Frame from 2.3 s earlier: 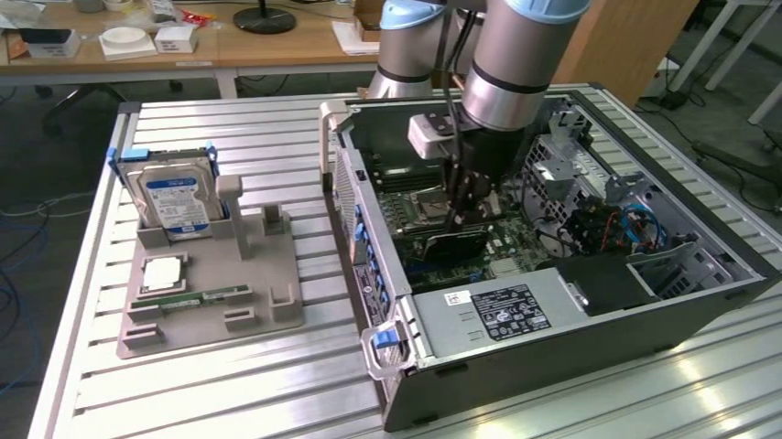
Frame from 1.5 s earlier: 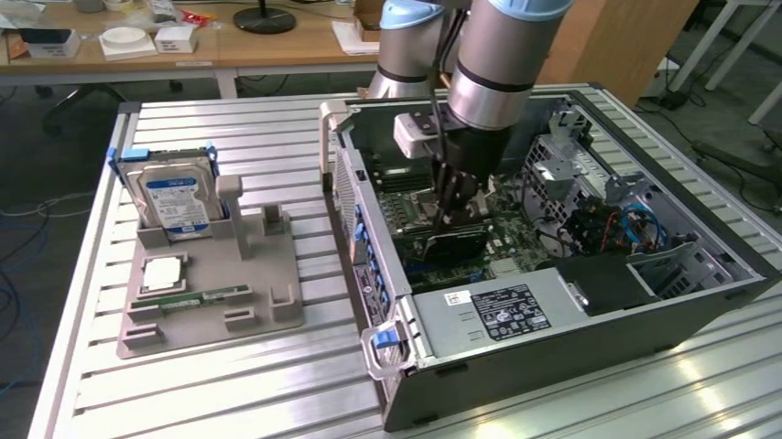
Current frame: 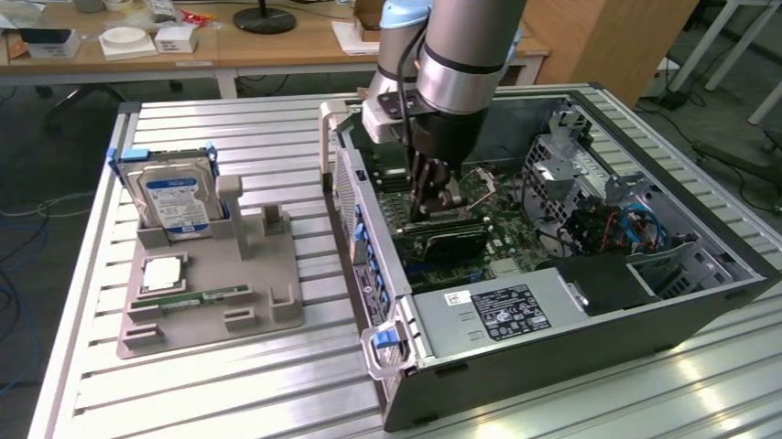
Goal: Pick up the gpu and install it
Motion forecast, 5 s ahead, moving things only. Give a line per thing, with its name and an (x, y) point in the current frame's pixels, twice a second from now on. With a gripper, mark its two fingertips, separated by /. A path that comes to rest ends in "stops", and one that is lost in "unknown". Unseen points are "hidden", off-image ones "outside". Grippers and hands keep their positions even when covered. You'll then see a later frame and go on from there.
gripper: (418, 220)/(418, 220) (411, 220)/(411, 221) (405, 220)/(405, 220) (400, 218)/(400, 219) (394, 217)/(394, 217) (389, 215)/(389, 215) (386, 217)/(386, 217) stops

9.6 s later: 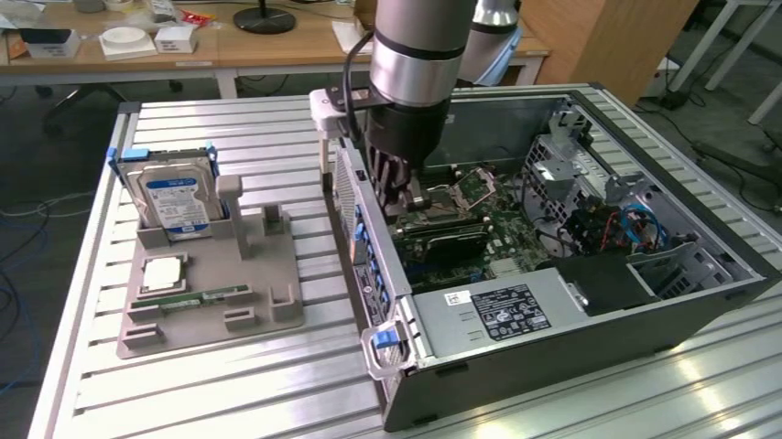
gripper: (385, 224)/(385, 224) (385, 225)/(385, 225) (387, 224)/(387, 224) (392, 222)/(392, 222) (399, 221)/(399, 221) (402, 223)/(402, 223) (402, 228)/(402, 228) (406, 230)/(406, 230) (408, 234)/(408, 234) stops

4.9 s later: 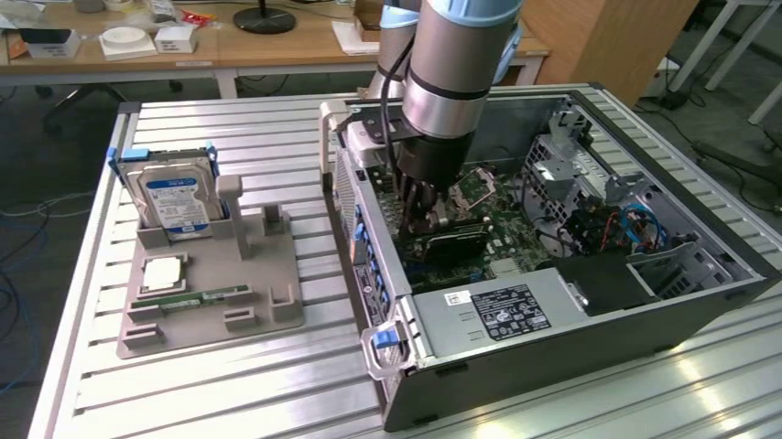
gripper: (407, 239)/(407, 239) (407, 240)/(407, 241) (407, 241)/(407, 241) (409, 236)/(409, 236) (409, 235)/(409, 235) (408, 231)/(408, 231) (406, 229)/(406, 230) (404, 226)/(404, 226) (396, 226)/(396, 226) (390, 225)/(390, 225) (387, 225)/(387, 226)

